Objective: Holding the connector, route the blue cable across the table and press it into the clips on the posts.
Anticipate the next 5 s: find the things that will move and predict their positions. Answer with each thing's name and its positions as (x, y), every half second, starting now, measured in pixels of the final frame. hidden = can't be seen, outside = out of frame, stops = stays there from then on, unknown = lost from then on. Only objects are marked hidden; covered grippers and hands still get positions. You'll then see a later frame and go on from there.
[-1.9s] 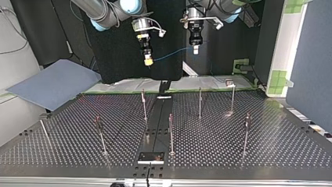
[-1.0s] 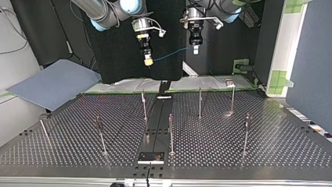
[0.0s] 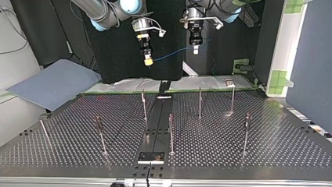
blue cable with connector: (191, 52) (191, 52) (191, 52) (191, 52) (191, 52) (191, 52) (192, 51) (193, 49) (196, 52) (202, 59) (212, 67)
robot's left gripper: (196, 53) (196, 53) (196, 53) (196, 53) (196, 53) (195, 53) (195, 53) (196, 53) (204, 53) (210, 65) (224, 76)
robot's right gripper: (149, 62) (149, 62) (149, 62) (149, 62) (149, 62) (149, 62) (152, 58) (152, 53) (154, 58) (162, 70) (168, 76)

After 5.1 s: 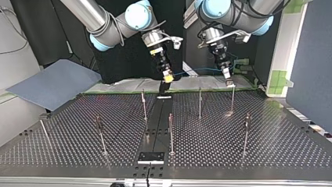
blue cable with connector: (215, 69) (223, 74) (227, 81) (232, 90) (236, 100) (239, 106) (241, 111) (240, 116) (238, 119) (239, 118) (240, 115)
robot's left gripper: (228, 77) (238, 83) (245, 93) (253, 104) (260, 112) (264, 117) (271, 125) (269, 133) (265, 132) (265, 121) (257, 106)
robot's right gripper: (170, 77) (178, 80) (183, 86) (186, 97) (190, 105) (191, 117) (191, 130) (186, 135) (186, 133) (190, 129) (194, 120)

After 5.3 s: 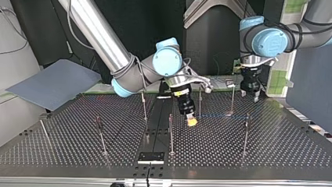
blue cable with connector: (240, 114) (240, 113) (240, 113) (240, 113) (239, 113) (239, 113) (239, 113) (238, 112) (238, 108) (237, 101) (234, 95)
robot's left gripper: (251, 98) (252, 98) (249, 96) (234, 103) (234, 118) (229, 121) (227, 126) (227, 123) (226, 115) (225, 106) (222, 94)
robot's right gripper: (191, 119) (189, 119) (188, 119) (187, 120) (186, 120) (185, 120) (186, 120) (185, 120) (184, 117) (182, 107) (180, 98)

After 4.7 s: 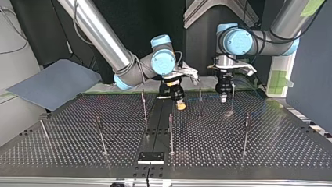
blue cable with connector: (236, 99) (233, 93) (231, 89) (228, 92) (227, 96) (225, 99) (224, 98) (223, 96) (223, 98) stops
robot's left gripper: (224, 102) (220, 89) (216, 83) (214, 92) (215, 98) (218, 106) (219, 102) (215, 93) (207, 84) (198, 84) (181, 86)
robot's right gripper: (181, 103) (181, 94) (178, 92) (174, 93) (169, 96) (163, 99) (161, 100) (160, 101) (160, 103) (161, 101) (158, 99)

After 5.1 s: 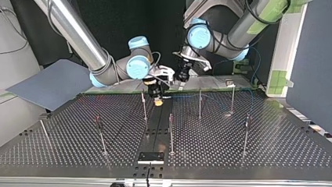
blue cable with connector: (224, 100) (223, 99) (224, 98) (224, 98) (222, 98) (219, 101) (216, 104) (213, 107) (211, 111) (208, 114) (207, 114)
robot's left gripper: (179, 87) (185, 98) (183, 100) (185, 99) (186, 101) (187, 104) (187, 108) (184, 118) (187, 123) (188, 132) (191, 132)
robot's right gripper: (159, 99) (157, 99) (161, 98) (160, 98) (158, 100) (153, 108) (146, 114) (145, 116) (141, 119) (135, 125) (131, 126)

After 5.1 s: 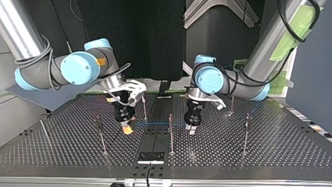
blue cable with connector: (207, 114) (206, 113) (204, 112) (202, 112) (200, 112) (200, 112) (200, 112) (200, 112) (200, 112) (199, 110) (198, 108)
robot's left gripper: (190, 131) (185, 123) (186, 113) (181, 102) (167, 105) (158, 110) (153, 121) (147, 125) (150, 125) (155, 123) (157, 117)
robot's right gripper: (131, 126) (130, 126) (126, 127) (119, 127) (116, 126) (116, 126) (116, 126) (115, 127) (115, 127) (116, 126) (119, 120)

